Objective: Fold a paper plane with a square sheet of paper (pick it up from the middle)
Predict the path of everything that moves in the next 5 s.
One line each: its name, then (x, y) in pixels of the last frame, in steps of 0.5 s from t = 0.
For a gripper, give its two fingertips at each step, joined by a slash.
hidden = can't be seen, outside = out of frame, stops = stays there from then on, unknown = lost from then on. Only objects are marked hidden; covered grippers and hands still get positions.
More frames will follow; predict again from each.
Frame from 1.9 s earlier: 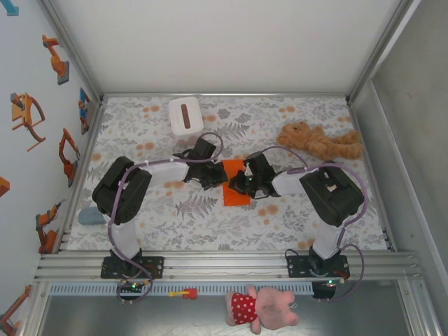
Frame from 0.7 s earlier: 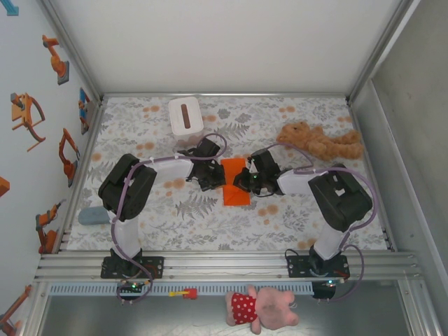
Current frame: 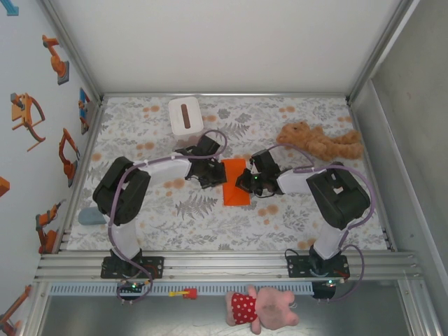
robot's left gripper: (225, 183)/(225, 183) (233, 192)/(233, 192) (234, 195)/(234, 195) (232, 197)/(232, 197) (229, 197)/(229, 197) (230, 198)/(230, 198) (229, 200)/(229, 200) (227, 199)/(227, 199) (226, 200)/(226, 200) (215, 209)/(215, 209) (225, 193)/(225, 193)

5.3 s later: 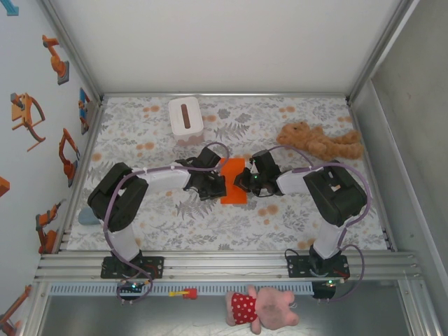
robot's left gripper: (225, 196)/(225, 196) (224, 197)/(224, 197) (224, 197)/(224, 197) (224, 197)/(224, 197) (224, 196)/(225, 196) (224, 197)/(224, 197) (224, 197)/(224, 197) (224, 195)/(224, 195) (231, 189)/(232, 189) (236, 190)/(236, 190) (231, 195)/(231, 195)
robot's right gripper: (235, 184)/(235, 184) (234, 184)/(235, 184) (234, 186)/(234, 186) (229, 191)/(229, 191) (230, 191)/(230, 191) (231, 190)/(231, 190) (248, 177)/(248, 177) (247, 170)/(247, 170) (238, 182)/(239, 182) stops

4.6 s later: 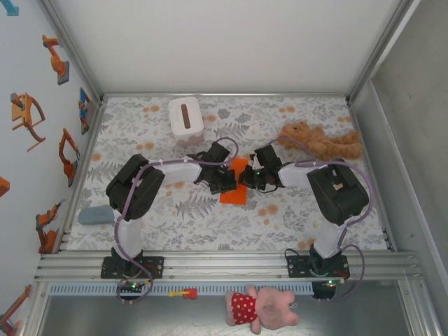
robot's left gripper: (236, 190)/(236, 190) (229, 197)/(229, 197) (215, 202)/(215, 202) (224, 183)/(227, 183) stops
robot's right gripper: (238, 182)/(239, 182) (238, 182)/(238, 182) (237, 182)/(237, 182) (237, 172)/(241, 175) (241, 177)/(247, 183) (240, 181)/(244, 185) (239, 182)/(242, 185) (238, 180)/(240, 183) (239, 184)/(241, 186) (236, 183)/(238, 185) (233, 182)/(234, 183)

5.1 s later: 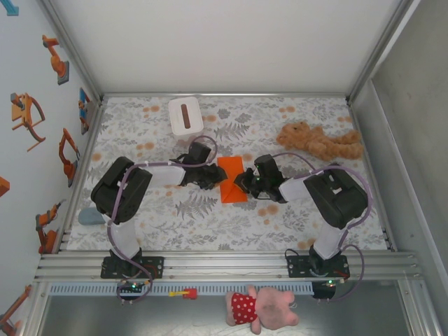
orange folded paper: (232, 180) (229, 161) (226, 143) (226, 143) (225, 145) (216, 156) (207, 167) (200, 176) (200, 176) (200, 176) (206, 179)
robot's left gripper: (222, 182)/(227, 179) (206, 170)/(218, 161) (215, 158)/(223, 147) (219, 154)/(223, 149) (220, 153)/(220, 153) (199, 159)/(200, 159) (194, 164)/(196, 164) (210, 180)/(220, 181) (181, 173)/(198, 167) (160, 185)/(178, 171) (167, 183)/(184, 170)
robot's right gripper: (234, 182)/(234, 182) (237, 164)/(237, 164) (231, 146)/(231, 147) (229, 145)/(229, 145) (233, 142)/(235, 145) (256, 148)/(262, 152) (273, 155)/(280, 159) (278, 162)/(285, 165) (232, 169)/(238, 170) (202, 180)/(207, 180) (209, 184)/(214, 184)

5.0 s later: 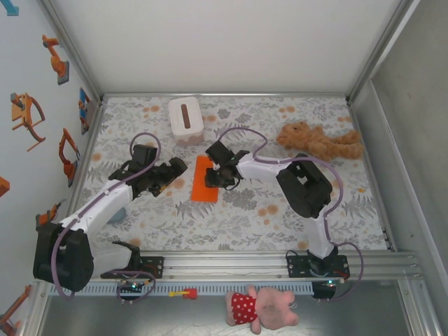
orange folded paper: (206, 179) (225, 182) stops
robot's left gripper: (166, 183)/(184, 169) (189, 189)/(206, 178) (208, 199)/(218, 192) (212, 201)/(220, 196) (217, 199)/(223, 195) (216, 191)/(220, 187) (218, 188)/(218, 188) stops
robot's right gripper: (209, 184)/(213, 184) (227, 179)/(232, 179) (230, 183)/(235, 184) (231, 185)/(235, 186) (231, 184)/(234, 186) (230, 184)/(234, 186) (231, 183)/(238, 185) (231, 173)/(244, 170) (220, 201)/(230, 189) (223, 205)/(229, 195) (227, 200)/(227, 199)

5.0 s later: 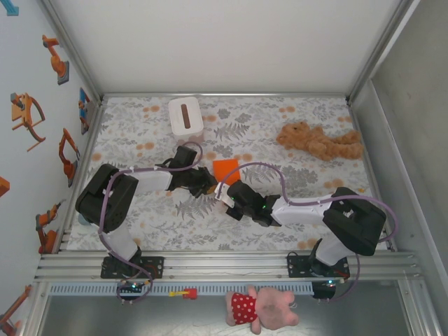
robot's left gripper: (218, 188)/(219, 187) (209, 176)/(213, 172) (218, 180)/(220, 179) (218, 184)/(219, 183) (218, 183)/(219, 183) (218, 183)/(219, 183) stops

